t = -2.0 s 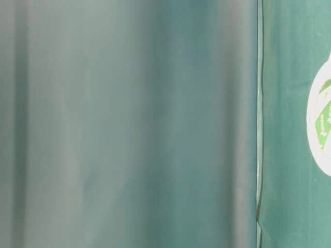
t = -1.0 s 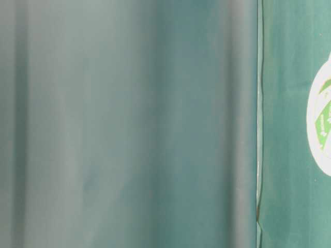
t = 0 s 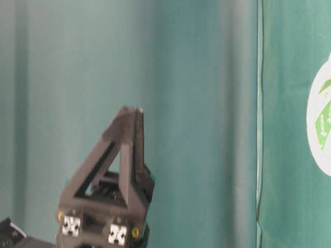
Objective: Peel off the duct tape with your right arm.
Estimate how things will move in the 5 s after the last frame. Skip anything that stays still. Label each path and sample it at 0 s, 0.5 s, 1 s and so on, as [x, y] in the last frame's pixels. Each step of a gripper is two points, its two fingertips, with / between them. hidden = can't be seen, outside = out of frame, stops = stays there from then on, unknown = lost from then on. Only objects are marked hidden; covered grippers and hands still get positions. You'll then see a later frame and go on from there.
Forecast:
white duct tape roll: [329, 118] [329, 118] [329, 118] [329, 118] [329, 118] [329, 118] [329, 125] [313, 137] [239, 134] [189, 123] [191, 121]
left gripper: [141, 110]/[125, 107] [193, 116]/[179, 111] [245, 123]/[234, 114] [277, 127]/[269, 115] [304, 129]/[300, 116] [330, 132]/[330, 117] [330, 138]/[330, 125] [329, 136]/[328, 130] [261, 136]/[247, 132] [207, 127]/[198, 123] [209, 124]/[199, 121]

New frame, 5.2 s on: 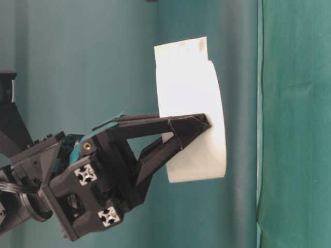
white duct tape roll: [191, 121] [191, 121] [192, 121] [193, 121] [193, 122] [193, 124] [197, 127] [201, 129] [202, 127] [198, 120] [182, 103]
left gripper: [210, 123]/[200, 120] [210, 123]/[200, 120] [211, 124]/[200, 120] [211, 124]/[201, 121] [212, 125]/[202, 121] [213, 125]/[203, 121] [219, 135]/[207, 127] [226, 145]/[211, 133] [231, 152]/[214, 138] [237, 160]/[217, 143] [227, 149]/[206, 133]
right gripper: [161, 0]/[152, 2] [187, 29]/[176, 47] [188, 45]/[176, 55] [185, 55]/[177, 59] [181, 61]/[179, 60] [179, 62]/[178, 61] [179, 64]/[177, 63] [178, 63]/[176, 62] [174, 58]/[173, 57] [169, 46]/[168, 45] [166, 33]/[164, 32]

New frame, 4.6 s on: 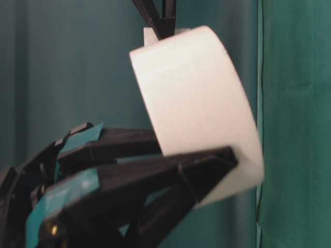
white duct tape roll: [197, 119] [179, 101] [162, 86] [133, 77] [115, 73] [118, 94] [124, 121] [135, 106] [186, 96] [198, 124] [187, 128]
left gripper: [236, 159]/[216, 142] [226, 147]/[204, 131] [209, 133]/[185, 117] [194, 131]/[167, 114] [185, 131]/[155, 112] [193, 172]/[156, 142] [204, 228]/[157, 180] [206, 192]/[164, 153] [219, 131]/[202, 120] [217, 142]/[206, 135] [206, 140]/[195, 135]
right gripper: [168, 44]/[166, 43] [166, 31]/[164, 30] [166, 28]/[164, 27] [172, 32]/[170, 31] [176, 35]/[175, 34] [181, 33]/[178, 34] [187, 28]/[180, 34] [186, 18]/[177, 27] [183, 12]/[173, 25] stops

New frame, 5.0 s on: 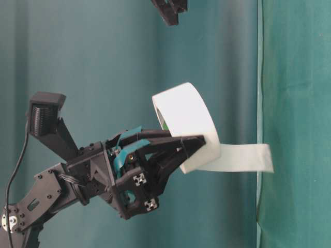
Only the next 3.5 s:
white duct tape roll: [187, 128] [229, 123] [272, 119] [308, 126] [313, 124] [317, 123] [320, 120] [325, 115]
left gripper: [205, 141]/[194, 135] [253, 135]/[239, 130] [300, 130]/[284, 125] [330, 135]/[330, 130] [330, 130]/[330, 125] [330, 127]/[330, 122] [330, 128]/[325, 122] [330, 130]/[315, 124]
right gripper: [183, 12]/[173, 25] [183, 11]/[173, 25] [184, 10]/[172, 25] [176, 8]/[167, 23] [178, 6]/[168, 22] stops

